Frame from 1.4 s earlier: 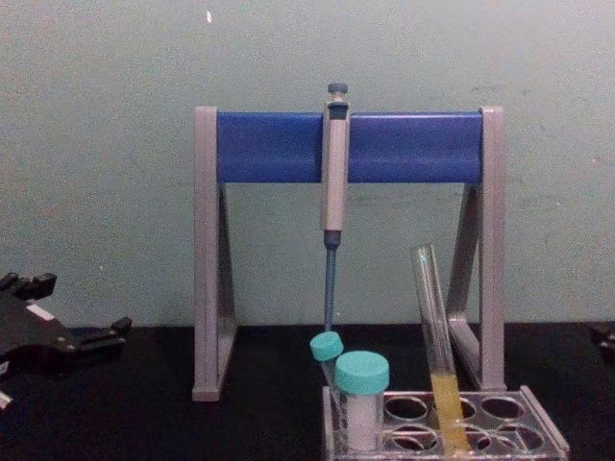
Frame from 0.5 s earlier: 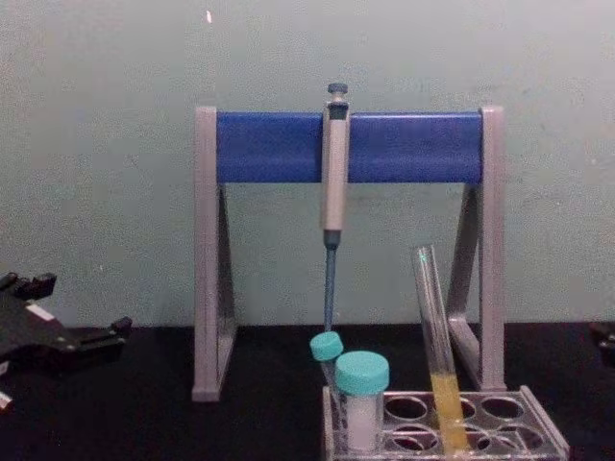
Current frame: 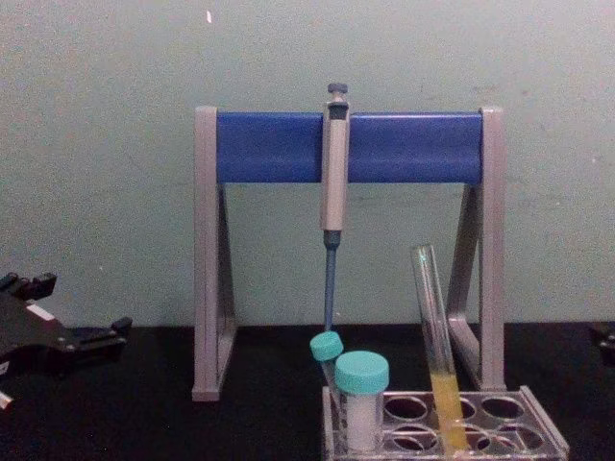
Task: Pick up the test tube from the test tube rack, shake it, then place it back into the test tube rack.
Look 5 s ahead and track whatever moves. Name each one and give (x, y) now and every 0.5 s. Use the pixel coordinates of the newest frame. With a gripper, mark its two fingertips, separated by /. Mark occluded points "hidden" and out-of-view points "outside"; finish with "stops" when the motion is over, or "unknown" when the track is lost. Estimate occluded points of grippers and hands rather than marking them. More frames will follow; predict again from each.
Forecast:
robot's right gripper: (598, 330)/outside (591, 324)/outside (566, 296)/outside (514, 282)/(574, 237) (451, 294)/(505, 251) (413, 296)/(464, 263) (397, 303)/(443, 274) (396, 307)/(441, 277) (397, 313)/(441, 282) stops

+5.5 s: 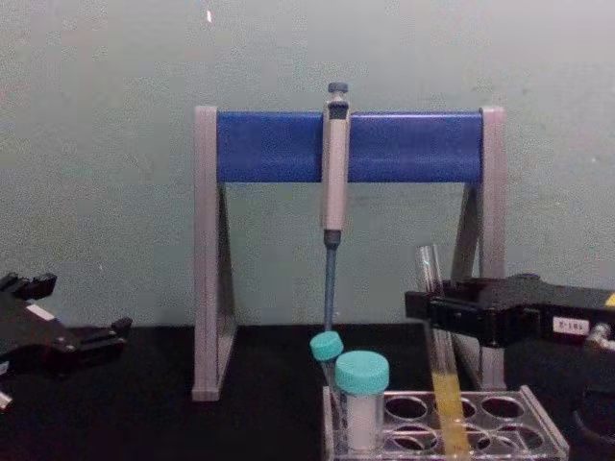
glass test tube with yellow liquid: (443, 357) (447, 353) (447, 353) (464, 302) (481, 251) (474, 238) (454, 243) (507, 256) (520, 248) (496, 224) (474, 240)
robot's right gripper: (410, 301)/(428, 289) (416, 299)/(426, 291) (417, 298)/(427, 291) (429, 256)/(440, 249) (464, 178)/(475, 172) (459, 173)/(471, 167) (429, 174)/(440, 167) (484, 193)/(492, 185) (526, 176)/(537, 169) (474, 160)/(486, 155) (432, 163)/(441, 158)

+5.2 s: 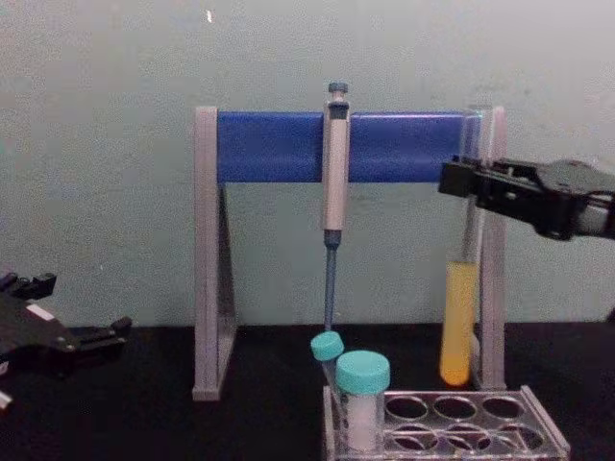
glass test tube with yellow liquid: (465, 246) (510, 238) (504, 230) (466, 221) (500, 241) (516, 224) (492, 216) (470, 233) (467, 251) (461, 274) (456, 296)
robot's right gripper: (447, 173)/(455, 167) (501, 179)/(510, 171) (488, 155)/(500, 148) (436, 150)/(447, 144) (472, 180)/(480, 172) (496, 160)/(508, 151) (464, 133)/(475, 129) (454, 163)/(462, 156) (447, 182)/(456, 174) (439, 209)/(449, 201) (431, 231)/(440, 223)

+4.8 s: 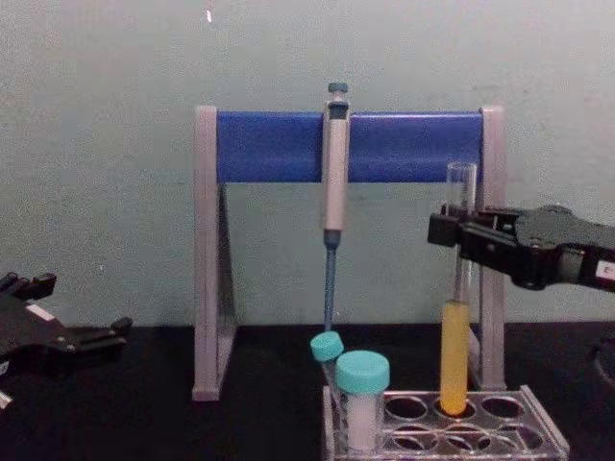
glass test tube with yellow liquid: (457, 289) (455, 307) (450, 327) (445, 342) (444, 351) (444, 355) (444, 358) (441, 358) stops
robot's right gripper: (433, 224)/(443, 216) (429, 244)/(438, 236) (424, 265)/(433, 257) (417, 282)/(426, 273) (414, 297)/(422, 288) (414, 301)/(423, 293) (414, 302)/(423, 293) (408, 305)/(424, 289) (399, 314)/(432, 281) (412, 262)/(453, 228) (507, 182)/(571, 164)

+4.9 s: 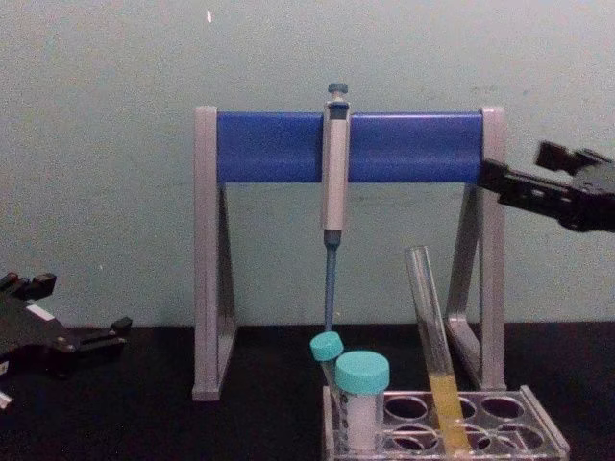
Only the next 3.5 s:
robot's right gripper: (488, 171)/(548, 151) (548, 316)/outside (549, 354)/outside stops

